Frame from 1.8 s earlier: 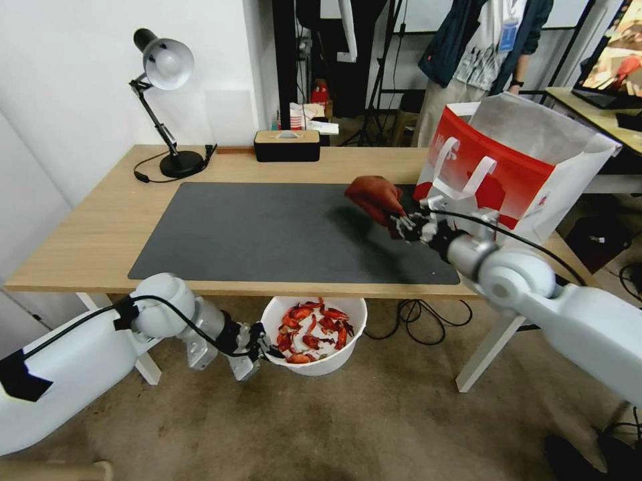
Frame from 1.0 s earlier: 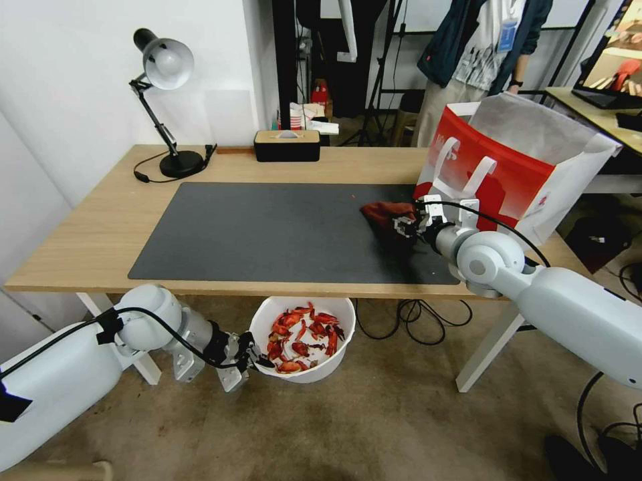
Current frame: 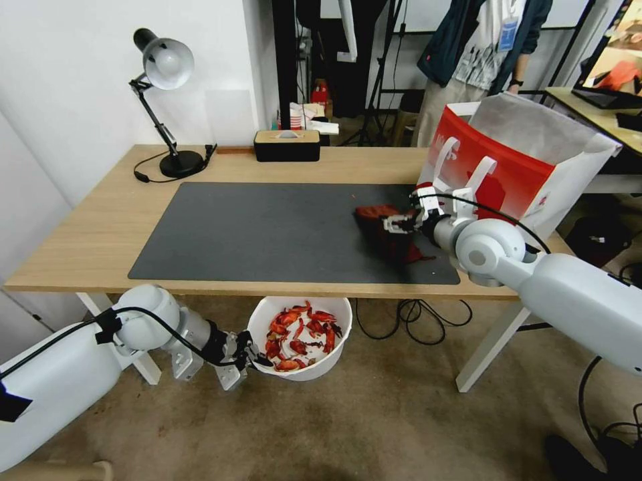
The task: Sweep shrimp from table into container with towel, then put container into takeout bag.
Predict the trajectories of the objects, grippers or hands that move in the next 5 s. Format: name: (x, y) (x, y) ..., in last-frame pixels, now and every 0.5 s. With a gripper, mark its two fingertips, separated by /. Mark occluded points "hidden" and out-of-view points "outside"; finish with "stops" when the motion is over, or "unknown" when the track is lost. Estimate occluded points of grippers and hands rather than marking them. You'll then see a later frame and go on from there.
white container with shrimp: (299, 333) (299, 333) (289, 336) (280, 345) (273, 354) (262, 347) (250, 315) (236, 278) (237, 244) (281, 216) (343, 165)
robot's left gripper: (269, 364)/(269, 364) (270, 365)/(270, 365) (260, 366)/(260, 367) (245, 397)/(245, 397) (244, 393)/(244, 393) (234, 388)/(234, 388) (216, 355)/(215, 355) (207, 318)/(207, 318) (198, 293)/(198, 293) (242, 259)/(242, 259) (313, 207)/(313, 207)
robot's right gripper: (418, 210)/(381, 217) (429, 199)/(392, 207) (423, 191)/(387, 196) (431, 204)/(392, 213) (475, 218)/(426, 231) (493, 288)/(442, 292) (486, 299)/(436, 302) (489, 295)/(438, 300) (475, 299)/(426, 305) (480, 311)/(431, 316) (485, 316)/(433, 321)

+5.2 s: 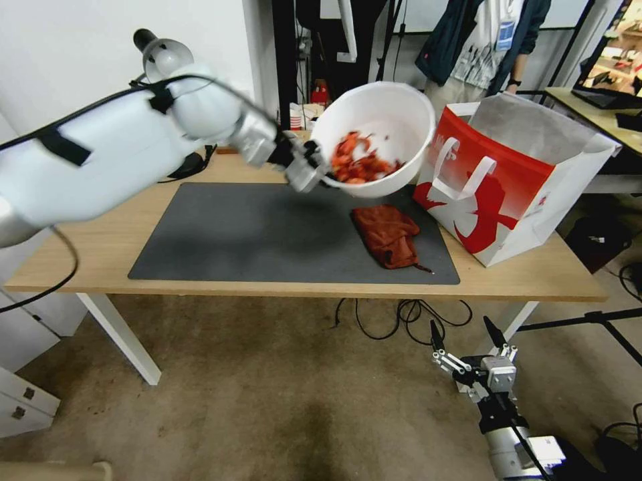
white container with shrimp: (372, 139) (427, 83) (488, 56) (507, 67) (521, 85) (534, 104) (522, 115) (522, 119) (516, 156) (508, 167) (503, 169)
robot's left gripper: (342, 183)/(342, 183) (386, 129)/(386, 129) (475, 128)/(475, 128) (469, 126)/(469, 126) (513, 136)/(513, 136) (526, 152)/(526, 152) (492, 164)/(492, 164) (492, 167)/(492, 167) (511, 142)/(500, 168) (549, 113)/(529, 170) (427, 72)/(452, 121)
robot's right gripper: (486, 319)/(434, 323) (479, 325)/(428, 329) (474, 332)/(424, 335) (468, 336)/(418, 340) (468, 337)/(418, 342) (471, 342)/(420, 346) (470, 341)/(420, 346) (471, 340)/(421, 345) (468, 340)/(418, 345) (469, 338)/(419, 343) (466, 331)/(417, 338)

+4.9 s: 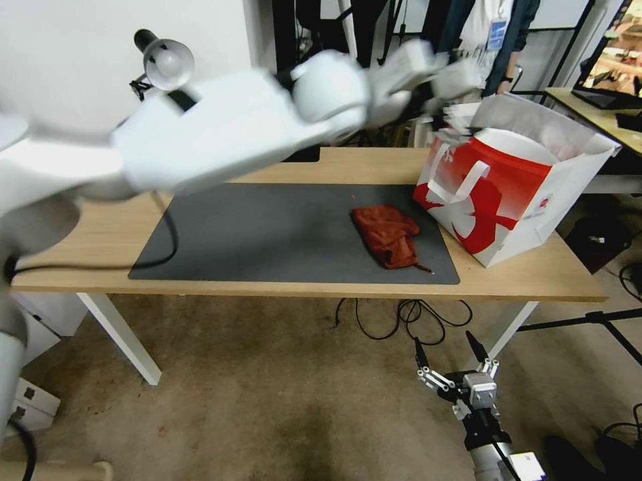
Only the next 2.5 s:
robot's left gripper: (468, 74)/(485, 130) (310, 77)/(351, 107) (205, 161)/(252, 182) (168, 230)/(220, 243) (177, 306)/(228, 313) (189, 299)/(238, 307)
robot's right gripper: (468, 334)/(419, 340) (463, 326)/(415, 333) (469, 324)/(419, 330) (469, 318)/(420, 323) (473, 315)/(423, 320) (474, 308)/(425, 314)

